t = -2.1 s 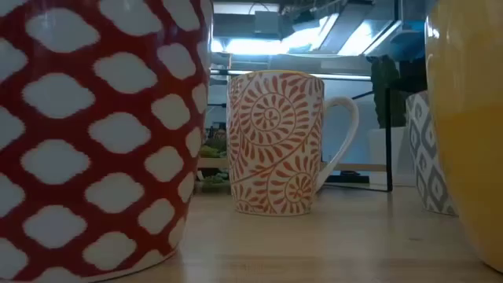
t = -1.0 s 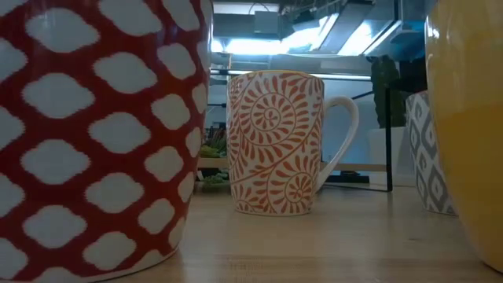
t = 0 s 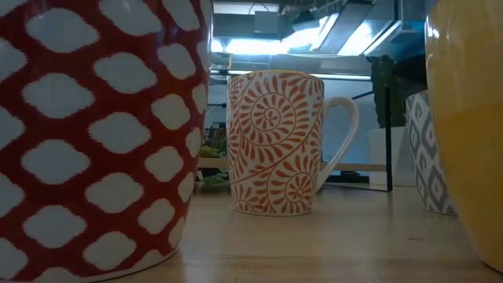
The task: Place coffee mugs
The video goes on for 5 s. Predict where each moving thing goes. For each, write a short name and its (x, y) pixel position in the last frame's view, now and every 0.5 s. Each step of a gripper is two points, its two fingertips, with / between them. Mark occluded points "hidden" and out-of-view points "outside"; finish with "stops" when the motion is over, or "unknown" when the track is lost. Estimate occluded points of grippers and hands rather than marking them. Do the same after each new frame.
gray diamond-patterned mug: (454, 153) (454, 153) (454, 153) (454, 153) (454, 153) (454, 153) (454, 153) (457, 153) (428, 128) (361, 114) (294, 100)
black robot gripper: outside outside outside (466, 68)/(496, 63) (467, 76)/(499, 72) (463, 92)/(494, 89) (462, 114)/(484, 114) (464, 114)/(475, 114) (436, 90)/(446, 90) (373, 85)/(381, 85) (309, 81)/(316, 81)

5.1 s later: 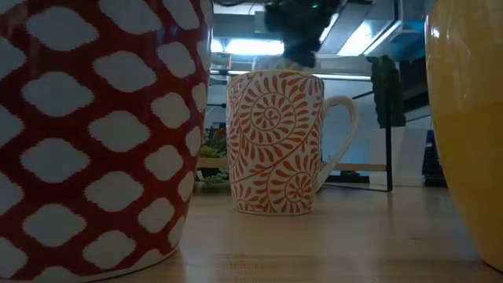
black robot gripper: (296, 80)/(303, 80) (280, 96)/(287, 96) (266, 109)/(273, 109) (262, 111)/(270, 111) (257, 107)/(269, 107) (248, 84)/(262, 85) (268, 85)/(286, 86) (269, 88)/(286, 89) (277, 97)/(291, 97) (284, 110)/(297, 110) (267, 118)/(278, 119)

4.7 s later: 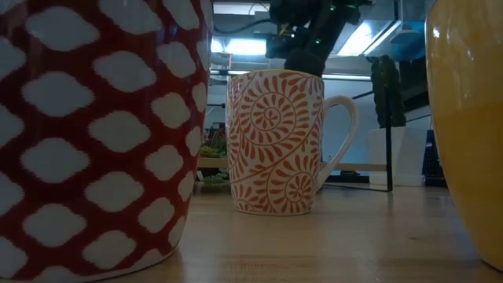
gray diamond-patterned mug: hidden (222, 128) (218, 128) (207, 128) (193, 128) (185, 127) stops
orange leaf-patterned mug: (280, 142) (280, 142) (280, 142) (280, 142) (280, 142) (280, 142) (280, 142) (280, 142) (290, 141) (280, 116) (265, 108)
black robot gripper: (284, 116)/(297, 116) (255, 120)/(266, 121) (236, 120)/(246, 122) (239, 107)/(250, 108) (253, 87)/(264, 88) (263, 74)/(274, 76) (269, 79)/(283, 81) (285, 100)/(299, 101) (296, 110)/(307, 109) (283, 95)/(291, 95) (269, 94)/(276, 94)

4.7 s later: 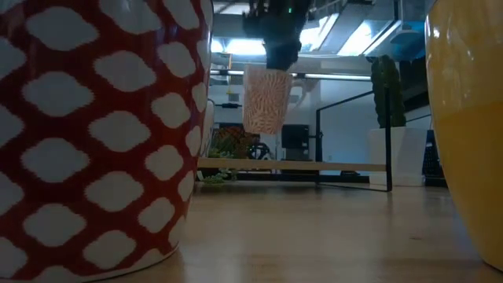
orange leaf-patterned mug: (268, 100) (262, 114) (257, 128) (253, 130) stops
black robot gripper: (273, 86)/(280, 86) (267, 100)/(273, 100) (260, 113)/(266, 113) (255, 115)/(264, 115) (256, 99)/(264, 99) (258, 83)/(263, 84) outside outside outside outside outside

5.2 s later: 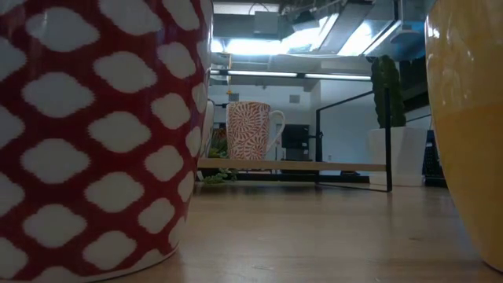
green patterned mug: hidden hidden hidden (429, 85) (315, 79) (300, 106) (304, 126) (306, 134) stops
black robot gripper: outside outside outside (435, 53)/(443, 53) (319, 64)/(325, 63) (305, 96)/(310, 93) (312, 117)/(316, 115) (314, 125)/(318, 123) (310, 120)/(310, 118) (297, 88)/(297, 85) outside

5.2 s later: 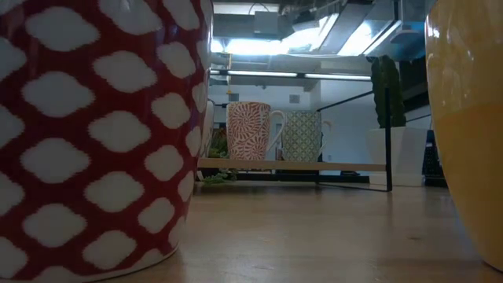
yellow mug: (501, 130) (501, 130) (495, 115) (432, 102) (275, 75) (221, 80) (220, 94) (218, 108) (212, 112) (204, 114) (200, 115)
black robot gripper: outside (483, 24)/(501, 12) (486, 64)/(497, 60) (431, 50)/(441, 48) (279, 48)/(287, 49) (227, 59)/(234, 61) (225, 72)/(232, 74) (222, 85)/(229, 87) (218, 90)/(225, 91) (213, 92)/(220, 93) (209, 93)/(217, 94)

